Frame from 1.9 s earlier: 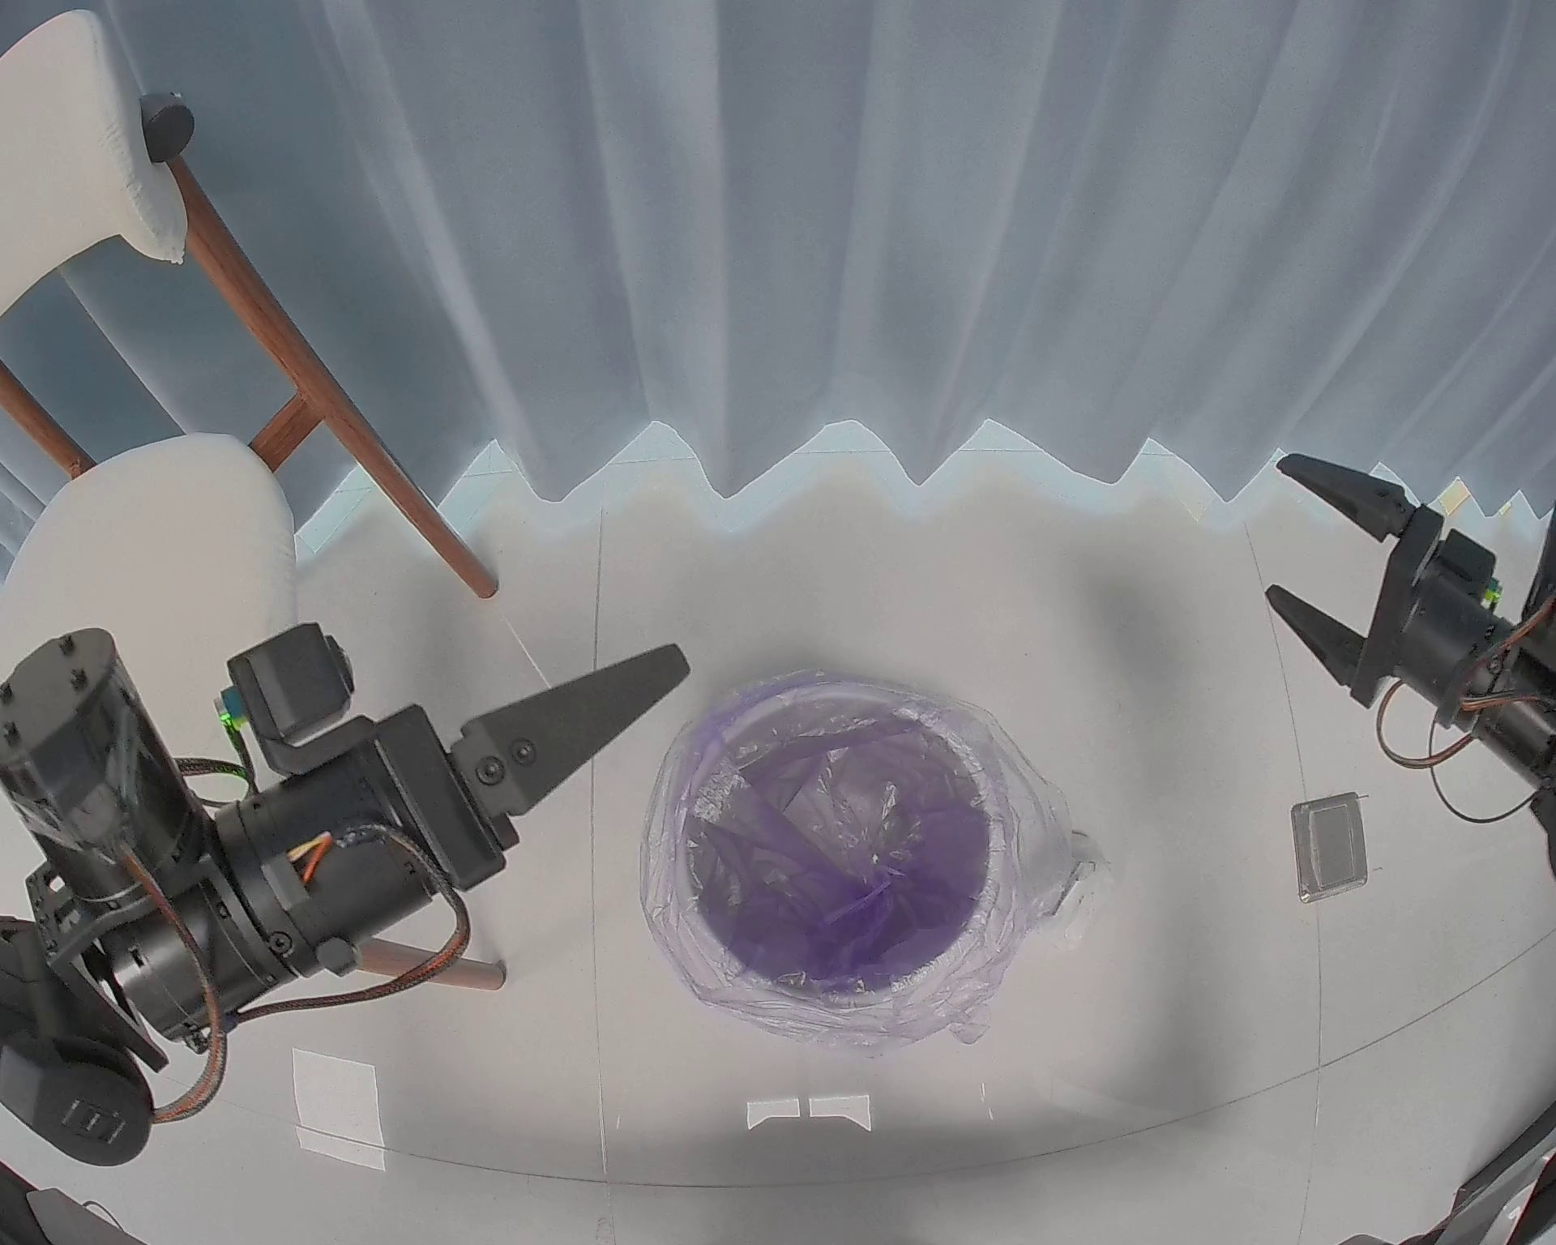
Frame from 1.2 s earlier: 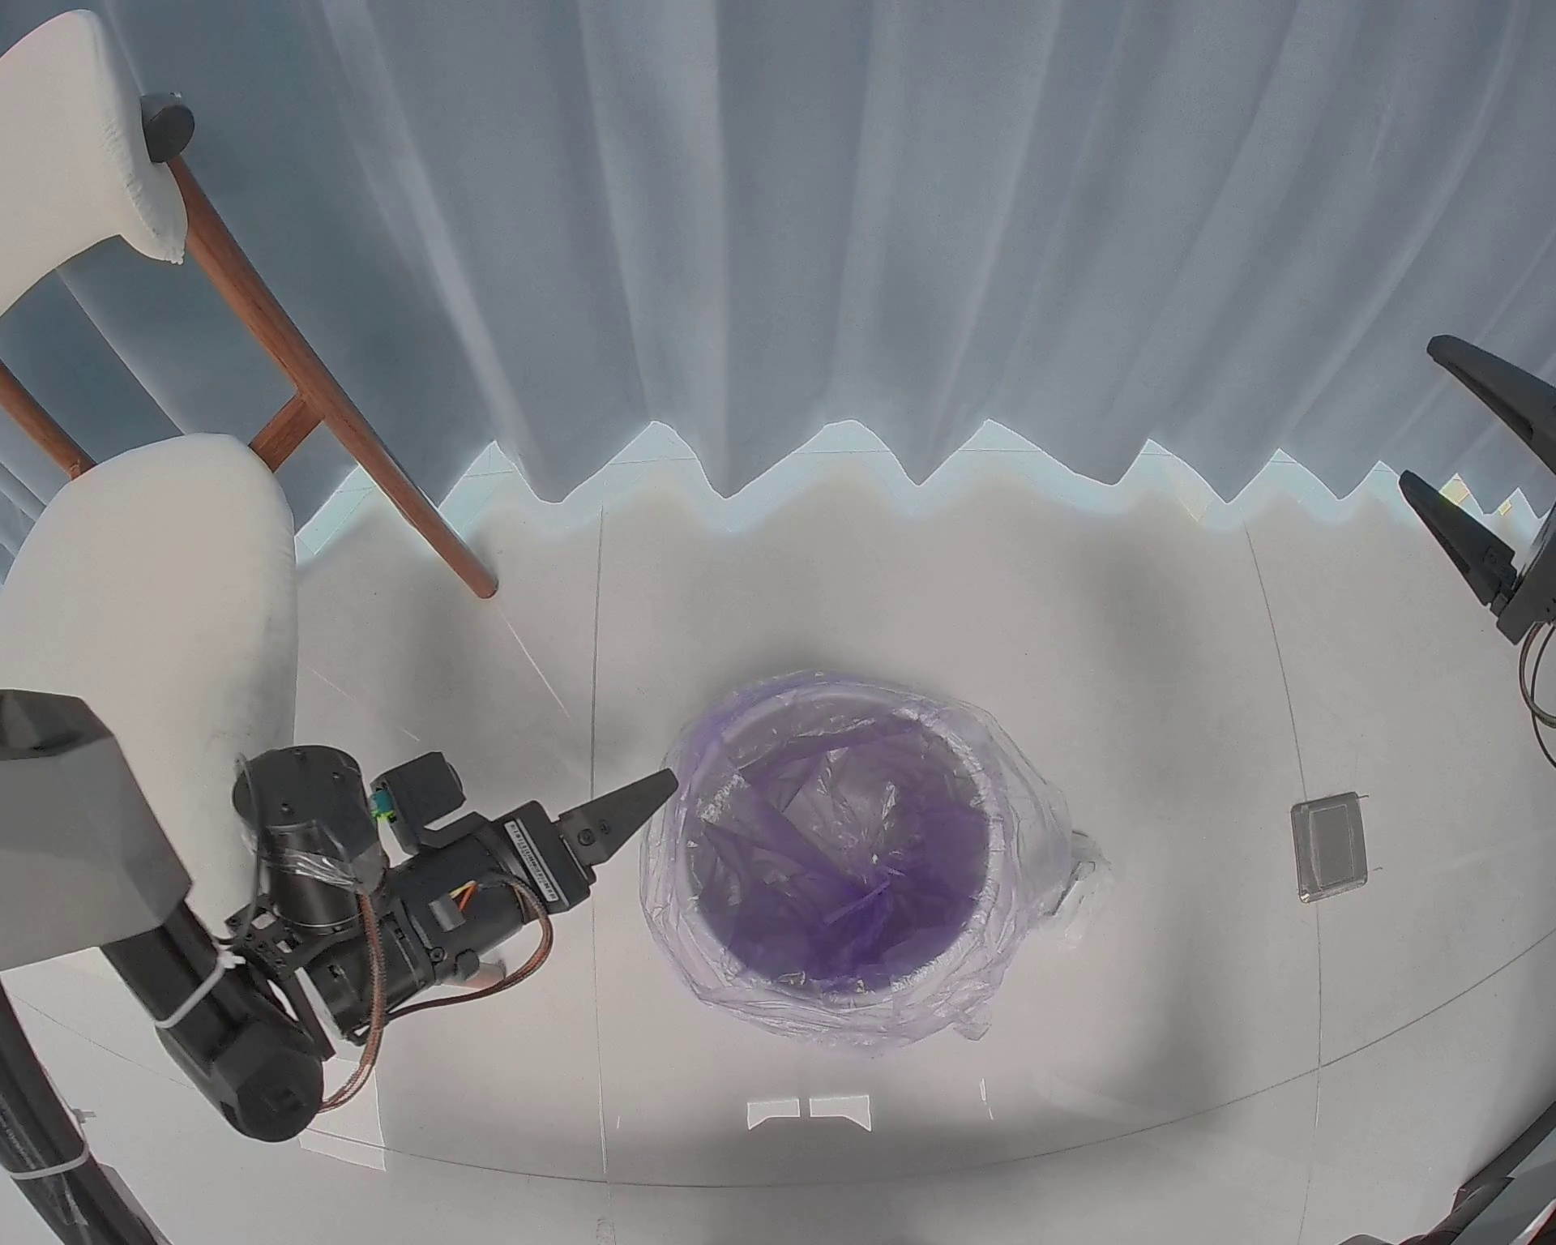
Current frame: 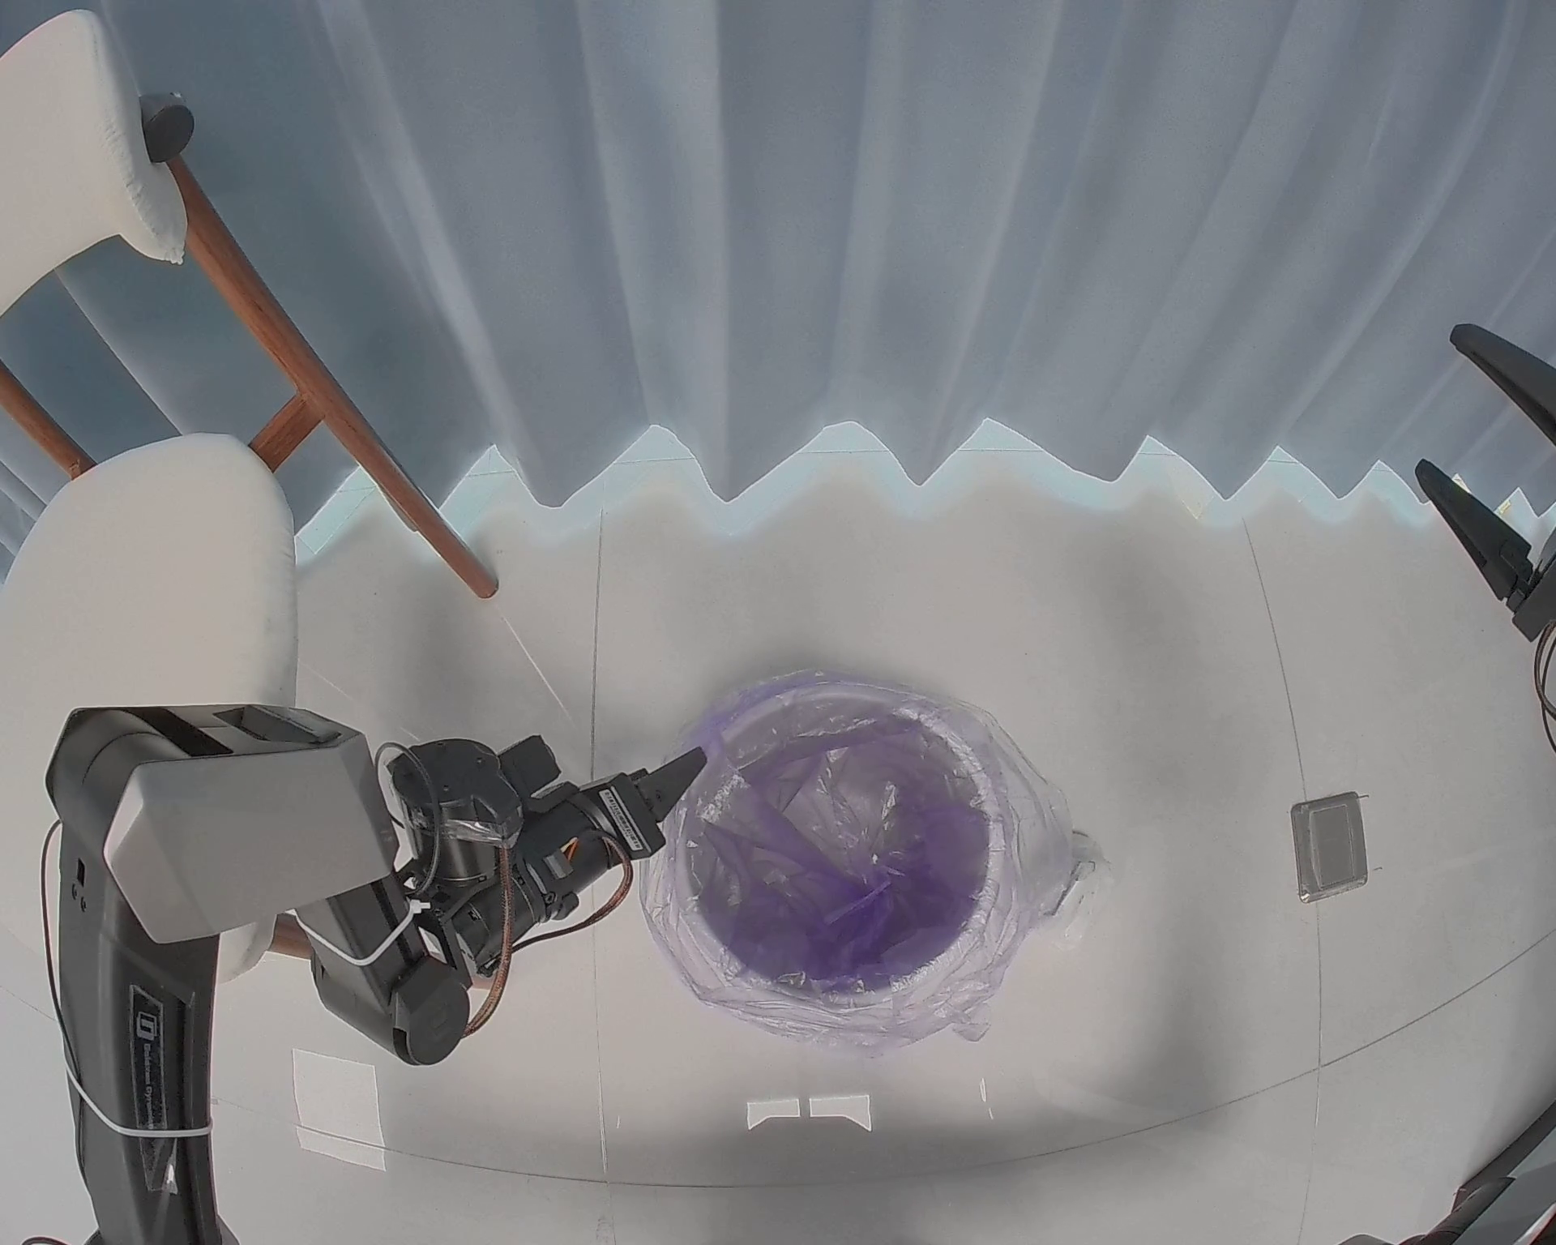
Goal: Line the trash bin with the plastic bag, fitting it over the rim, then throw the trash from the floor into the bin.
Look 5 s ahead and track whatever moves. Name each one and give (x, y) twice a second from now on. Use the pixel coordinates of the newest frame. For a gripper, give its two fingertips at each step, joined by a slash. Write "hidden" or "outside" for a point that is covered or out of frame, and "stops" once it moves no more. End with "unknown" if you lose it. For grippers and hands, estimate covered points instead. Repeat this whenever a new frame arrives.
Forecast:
robot's left gripper: (646, 772)/(699, 755) (631, 763)/(635, 761) (625, 808)/(628, 807) (638, 854)/(641, 853) (588, 887)/(662, 861) (550, 886)/(639, 861) (544, 795)/(649, 817) (595, 623)/(706, 648) (670, 832)/(746, 790) (711, 842)/(808, 946) (738, 858)/(813, 975)
robot's right gripper: (1460, 346)/(1425, 481) (1459, 347)/(1425, 481) (1453, 353)/(1421, 487) (1444, 363)/(1413, 496) (1440, 367)/(1411, 499) (1431, 386)/(1405, 513) (1421, 406)/(1399, 528) (1396, 454)/(1376, 566) (1343, 522)/(1338, 619) stops

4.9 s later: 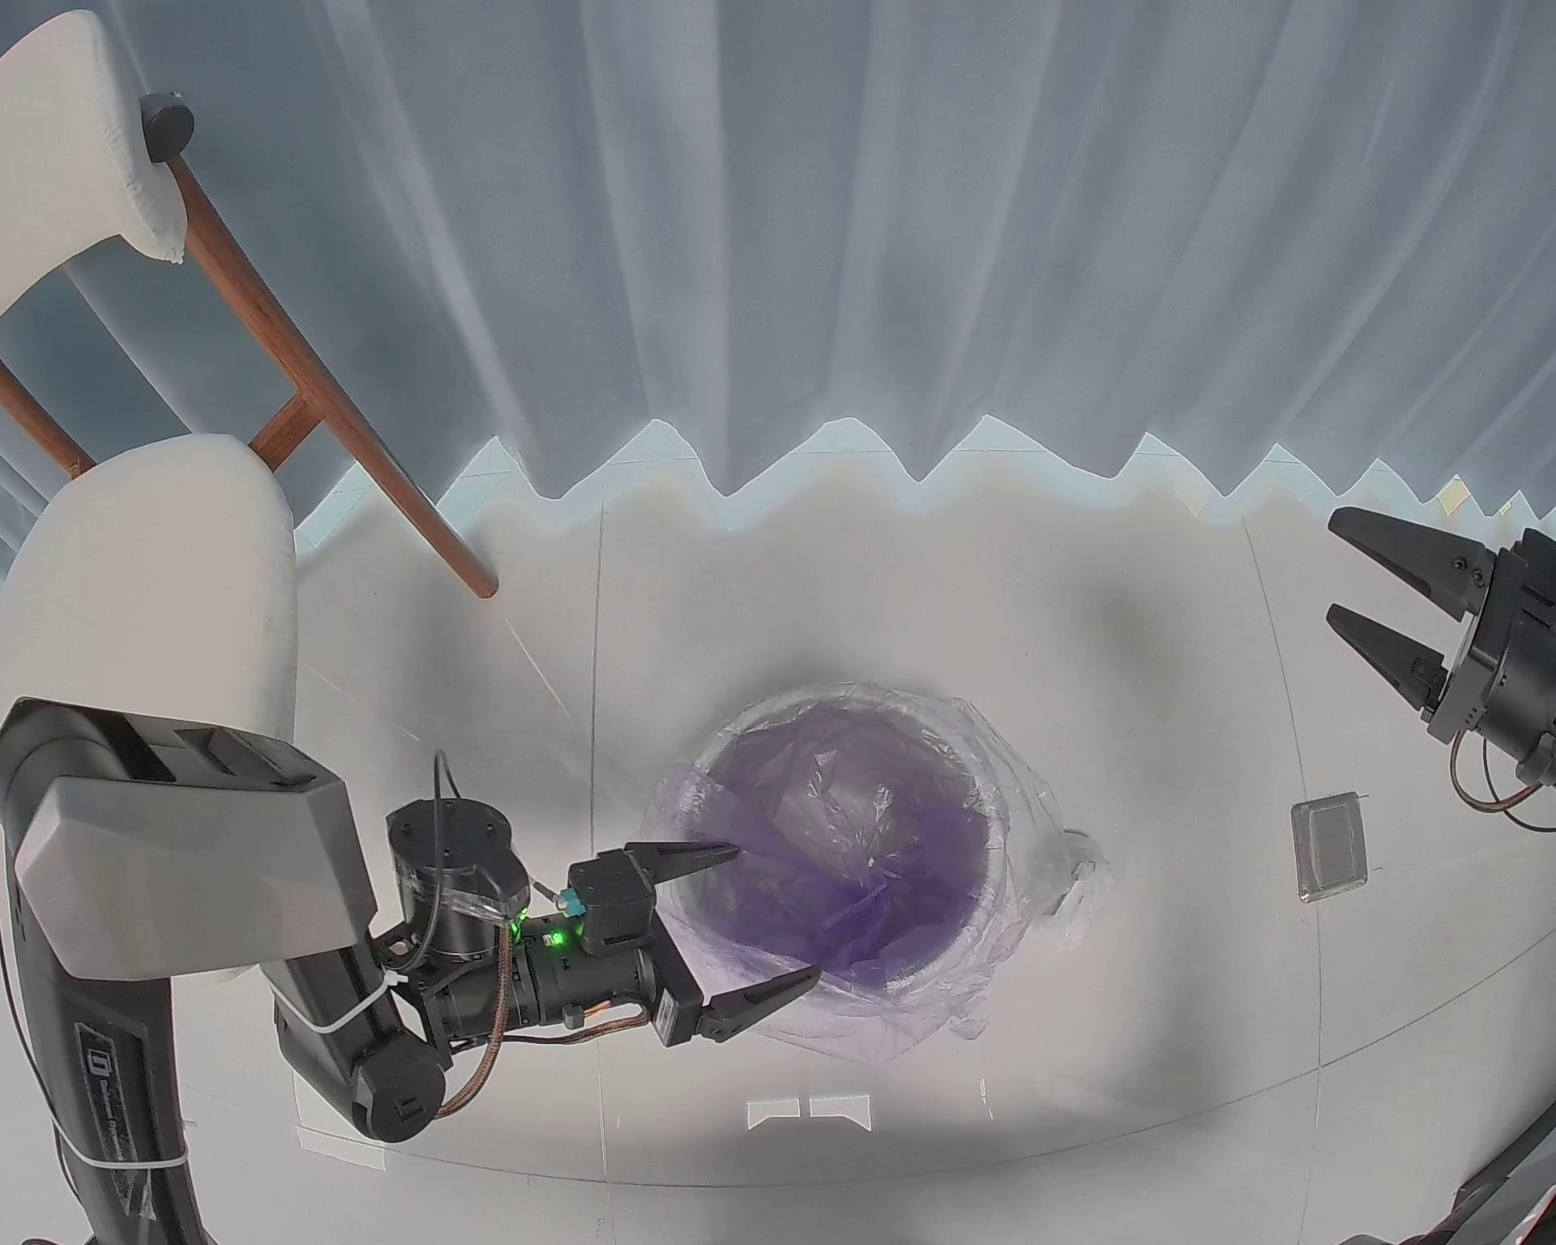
robot's left gripper: (735, 852)/(814, 968) (747, 873)/(808, 987) (773, 930)/(777, 937) (689, 808)/(769, 962) (620, 671)/(698, 696) (618, 559)/(391, 626) (637, 656)/(468, 1007) (682, 651)/(671, 688) (667, 528)/(781, 598) (759, 578)/(842, 747) (789, 751)/(851, 908)

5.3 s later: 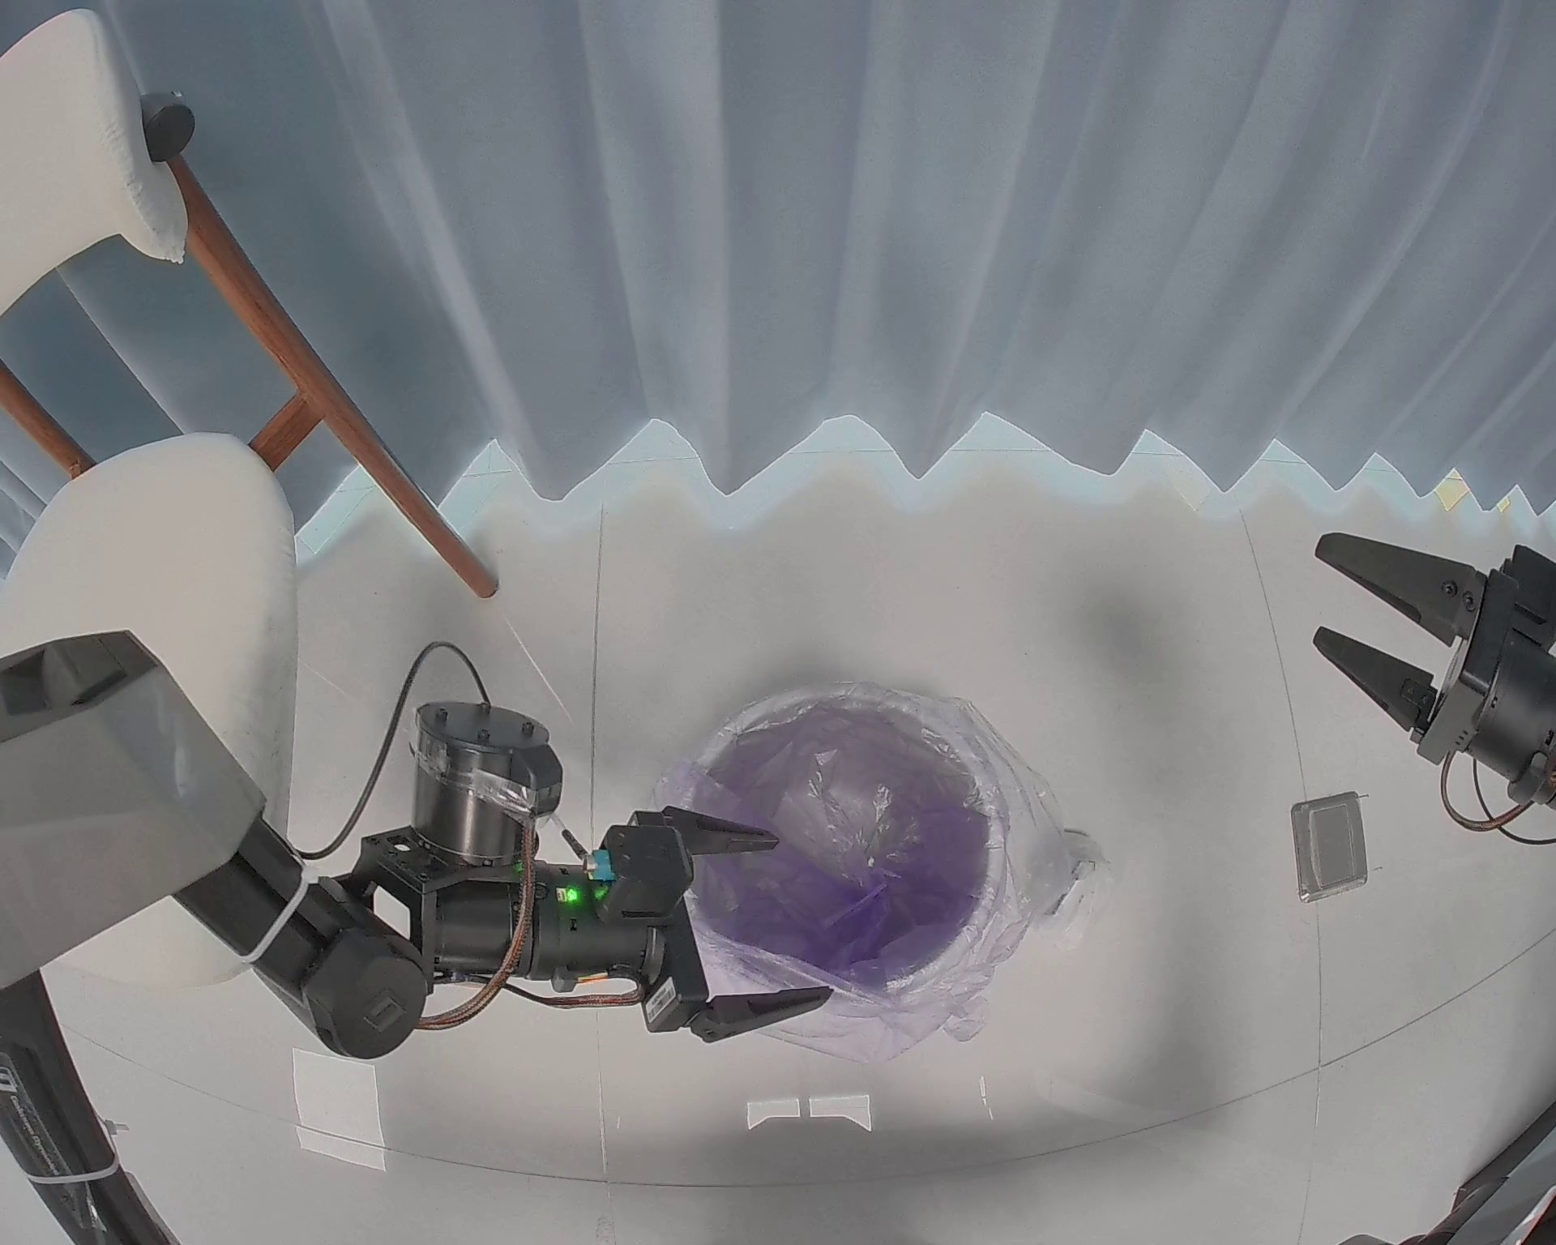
round trash bin: (839, 849) (839, 849) (839, 849) (837, 849) (835, 849) (834, 849) (834, 849) (834, 849) (834, 849) (834, 841) (833, 787)
purple plastic bag: (844, 868) (844, 868) (844, 868) (837, 881) (830, 894) (822, 909) (816, 905) (812, 902) (812, 902) (812, 894) (812, 841)
crumpled white paper: (1067, 885) (1067, 885) (1067, 885) (1067, 885) (1067, 885) (1067, 885) (1067, 885) (1067, 885) (1067, 885) (1067, 880) (1064, 841)
robot's left gripper: (774, 843)/(824, 988) (800, 943)/(804, 954) (770, 899)/(815, 1020) (774, 922)/(816, 1037) (788, 991)/(791, 997) (745, 1200)/(746, 1207) (711, 1167)/(714, 1173) (704, 1155)/(708, 1161) (671, 1138)/(726, 1218) (654, 1076)/(731, 1196) (560, 873)/(672, 1059)
robot's right gripper: (1326, 558)/(1323, 648) (1327, 557)/(1324, 647) (1328, 556)/(1325, 646) (1329, 556)/(1325, 646) (1331, 552)/(1327, 642) (1346, 534)/(1338, 627) (1351, 530)/(1342, 623) (1348, 535)/(1339, 627) (1347, 533)/(1339, 626) (1340, 542)/(1334, 634) (1258, 635)/(1268, 717)

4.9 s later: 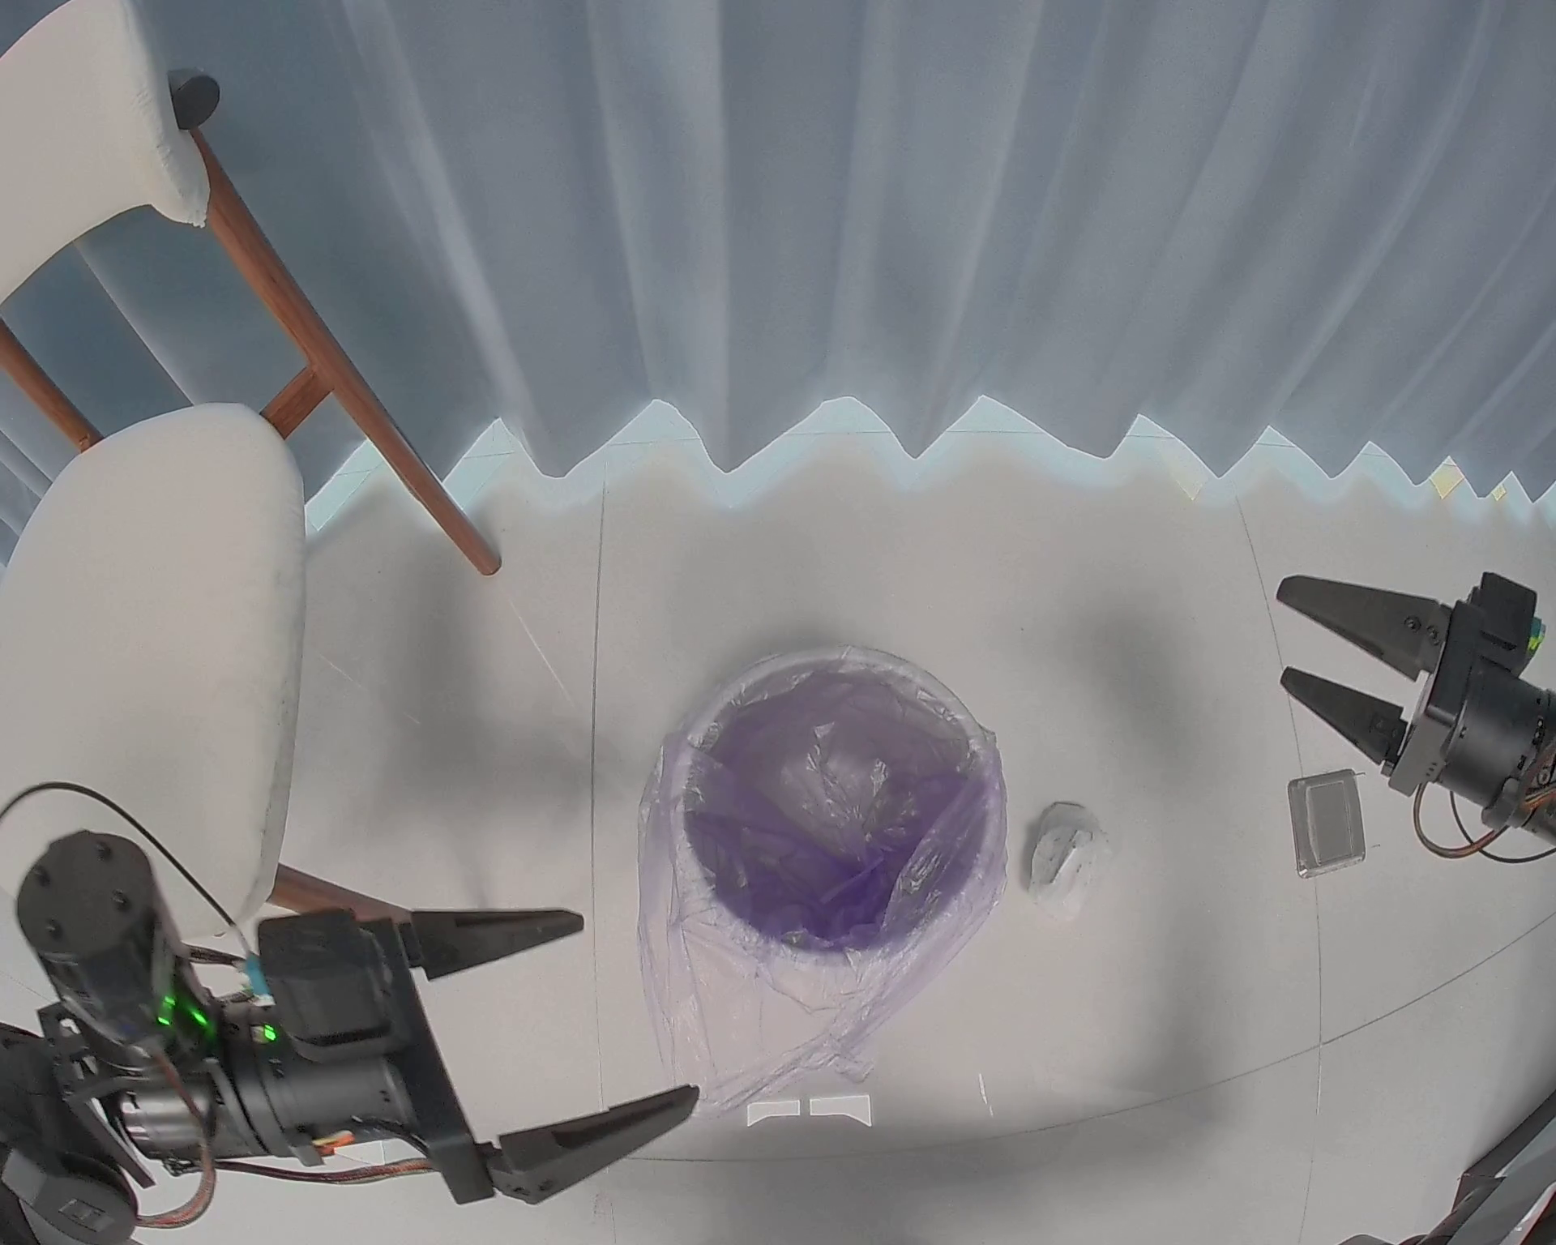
round trash bin: (834, 810) (832, 724) (832, 698) (832, 698) (832, 698) (833, 736) (834, 783) (834, 790) (834, 793) (819, 796) (810, 798)
purple plastic bag: (812, 863) (811, 781) (810, 756) (810, 756) (810, 756) (811, 793) (812, 839) (812, 846) stops
crumpled white paper: (1065, 858) (1062, 797) (1060, 781) (1060, 781) (1060, 781) (1062, 808) (1065, 841) stops
robot's left gripper: (581, 928)/(690, 1099) (467, 505)/(521, 598) (331, 316)/(310, 274) (278, 304)/(250, 275) (261, 302)/(223, 275) (251, 384)/(207, 362) (130, 356)/(11, 313) (121, 386)/outside (125, 397)/(9, 400) (132, 414)/(23, 431) (137, 423)/(35, 454)
robot's right gripper: (1286, 603)/(1290, 688) (1132, 768)/(1175, 831) (982, 896)/(1060, 915) (920, 914)/(996, 903) (915, 883)/(993, 872) (927, 798)/(1026, 813) (941, 754)/(1059, 768) (906, 855)/(1035, 846) (903, 857)/(1030, 845) (977, 859)/(984, 858) (1025, 882)/(1032, 882)

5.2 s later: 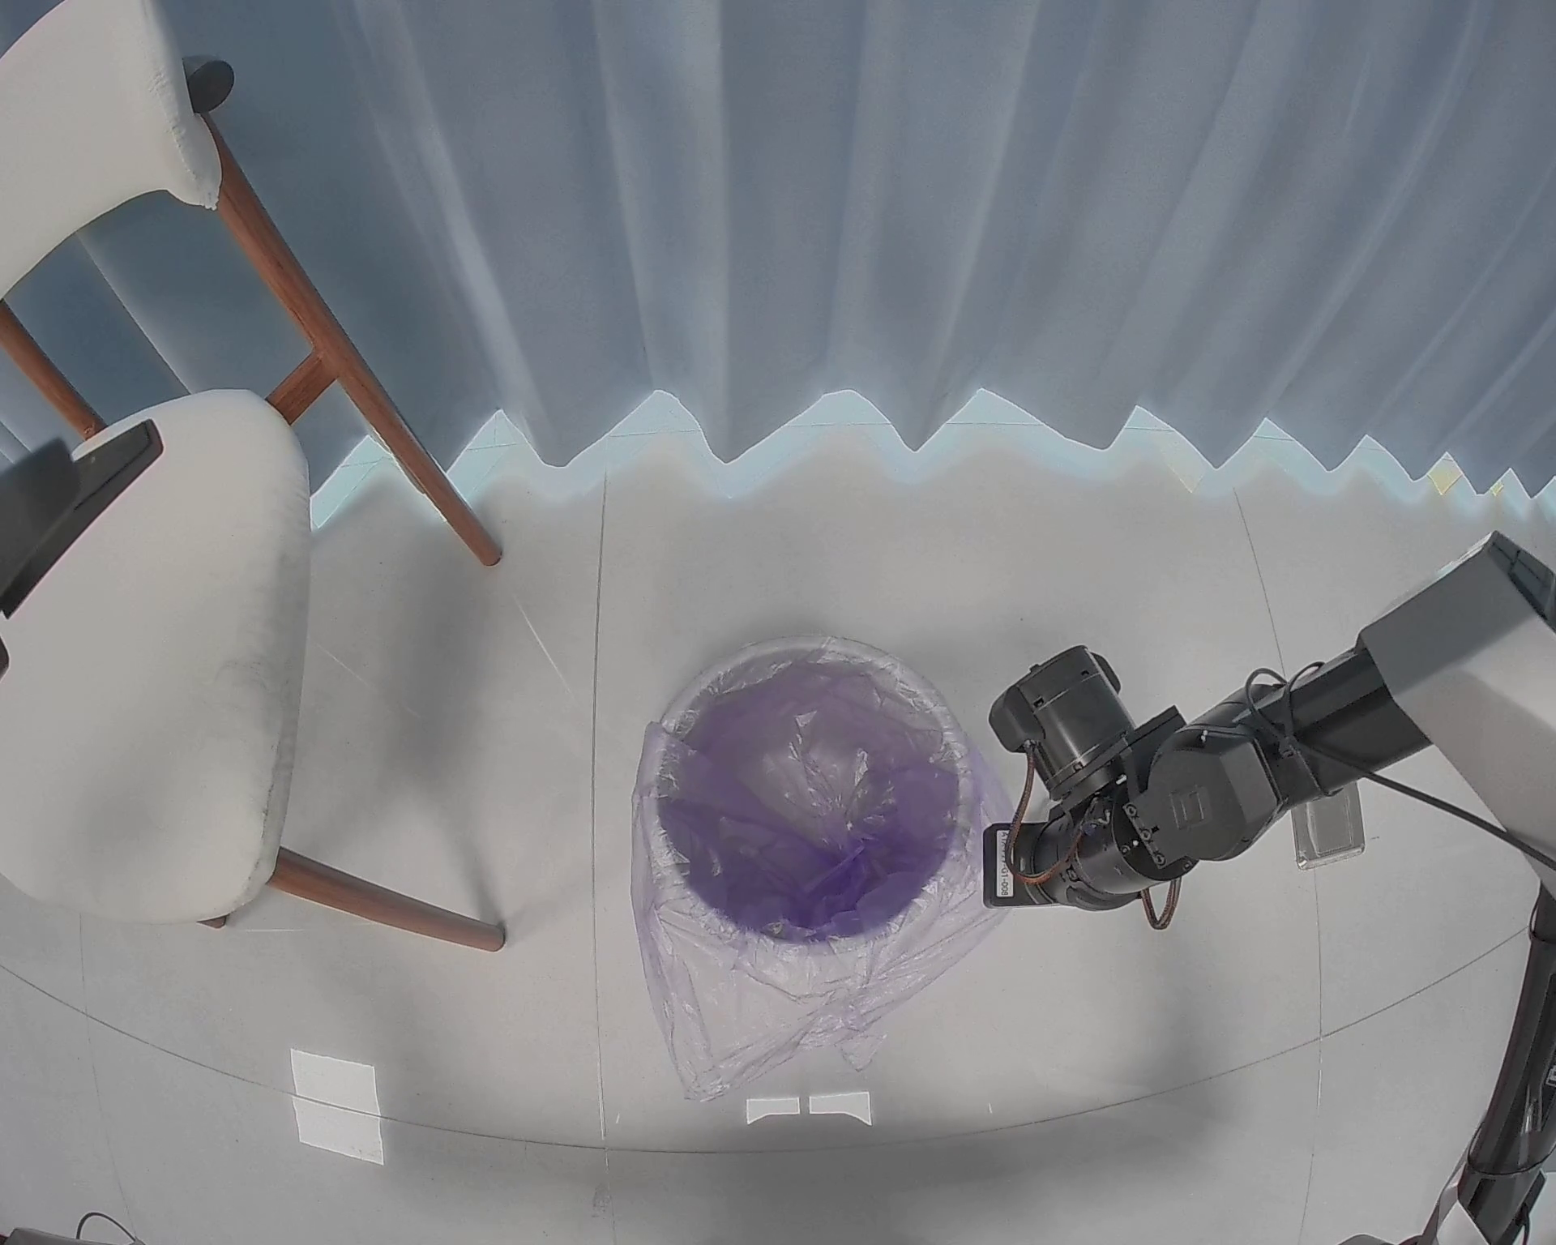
round trash bin: (810, 798) (810, 798) (806, 794) (785, 784) (761, 773) stops
purple plastic bag: (807, 851) (800, 851) (794, 847) (777, 838) (757, 828) stops
robot's left gripper: (141, 428)/(43, 465) (149, 432)/(57, 469) (150, 428)/(58, 462) (138, 415)/(37, 444) (135, 414)/(32, 444) (132, 375)/(24, 376) (186, 369)/(58, 333) (233, 398)/(110, 358) (251, 418)/(138, 380) (288, 461)/(151, 428) (296, 461)/(156, 421)
robot's right gripper: (1025, 883)/(1032, 883) (968, 877)/(974, 878) (971, 870)/(976, 872) (912, 832)/(1011, 869) (938, 825)/(1044, 865) (1017, 758)/(1113, 832) (1184, 457)/(1171, 603) (1076, 568)/(1077, 671) (1002, 769)/(1055, 831) (1002, 877)/(1060, 841) (959, 883)/(1033, 848)

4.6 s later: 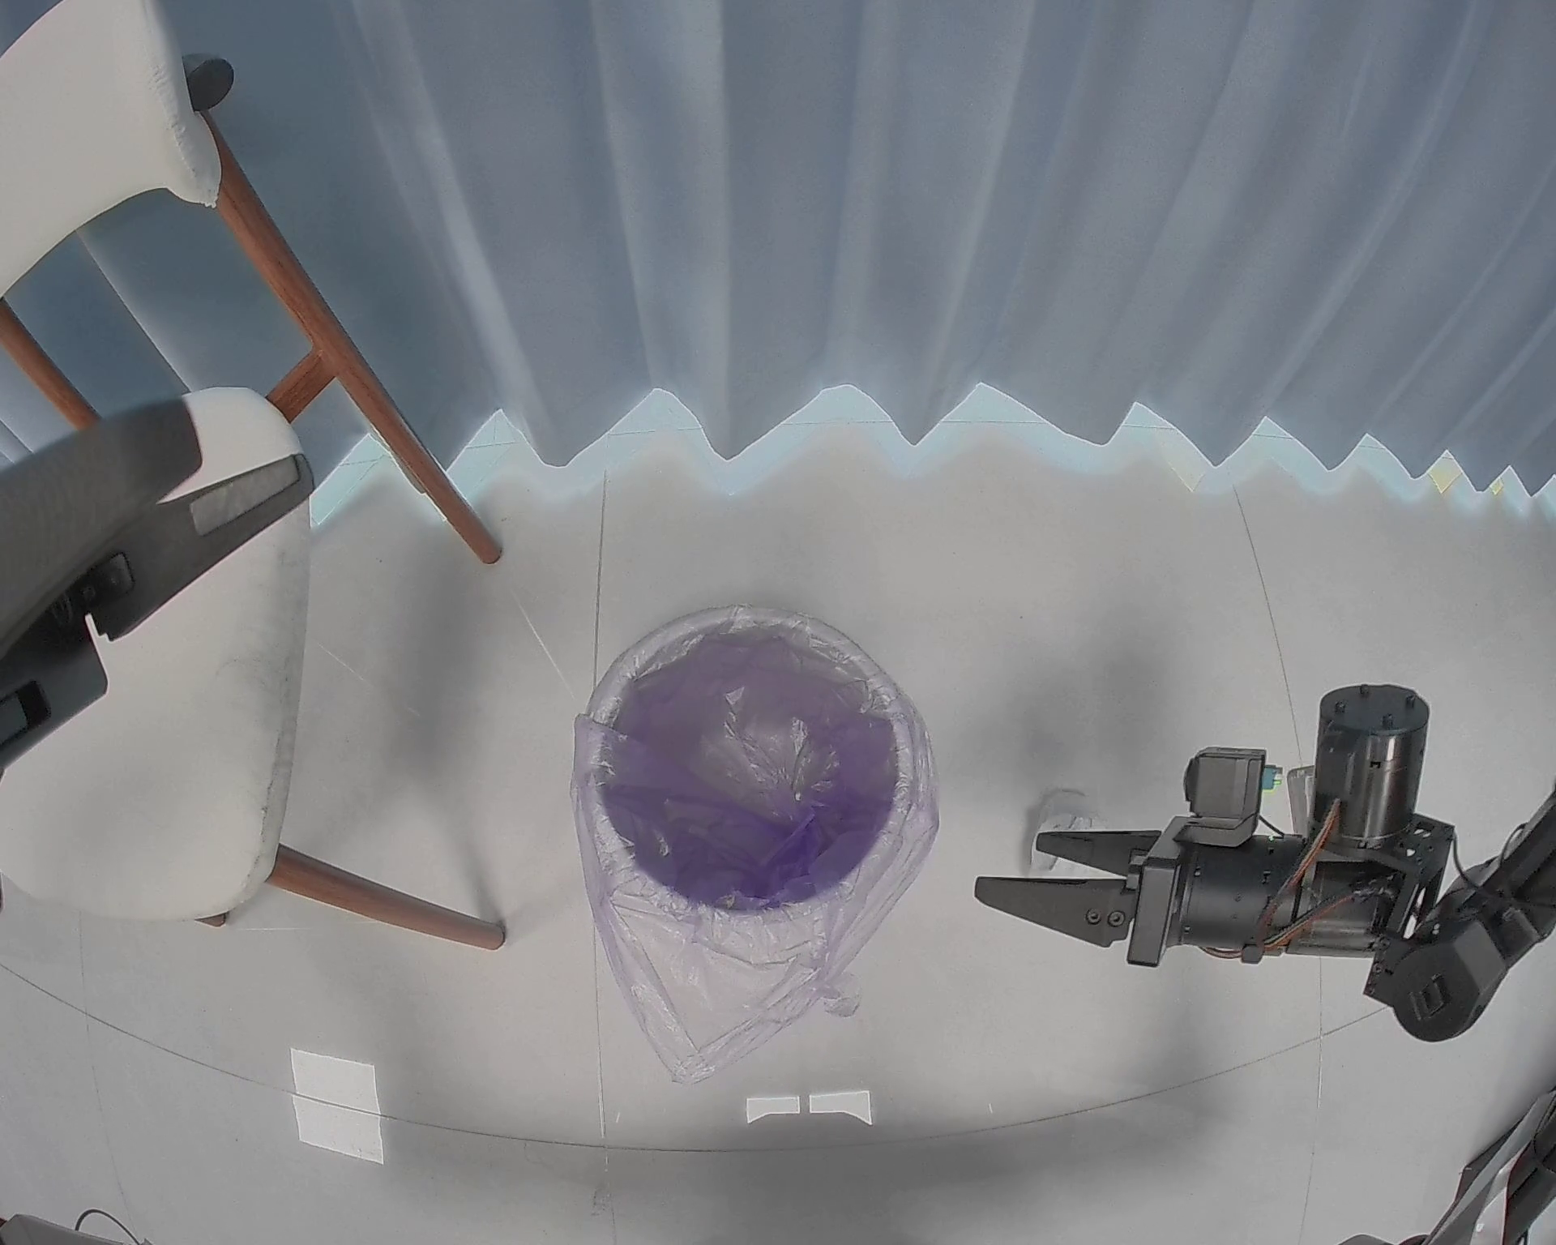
round trash bin: (751, 768) (751, 768) (727, 734) (620, 654) (628, 648) (640, 646) (661, 651) (682, 659) (716, 693) (808, 742) (851, 753)
purple plastic bag: (749, 824) (749, 824) (727, 790) (625, 708) (632, 702) (645, 700) (665, 706) (684, 715) (718, 748) (805, 798) (843, 811)
crumpled white paper: (1065, 846) (1065, 846) (1048, 824) (963, 764) (972, 759) (988, 752) (1013, 742) (1029, 731) (993, 729) (910, 755) (903, 699)
robot's left gripper: (291, 463)/(152, 430) (299, 453)/(161, 391) (262, 360)/(144, 219) (200, 266)/(83, 132) (173, 255)/(37, 90) (136, 233)/outside (129, 235)/outside (111, 235)/outside (71, 307)/outside (36, 268)/outside (41, 245)/outside
robot's right gripper: (987, 892)/(1047, 850) (966, 850)/(1044, 832) (1012, 818)/(1098, 829) (996, 754)/(1086, 759) (937, 757)/(1025, 763) (933, 761)/(1020, 768) (1008, 754)/(1024, 756) (1042, 717)/(1049, 719) (1020, 718)/(1028, 719) (925, 754)/(933, 755) (917, 700)/(925, 701)

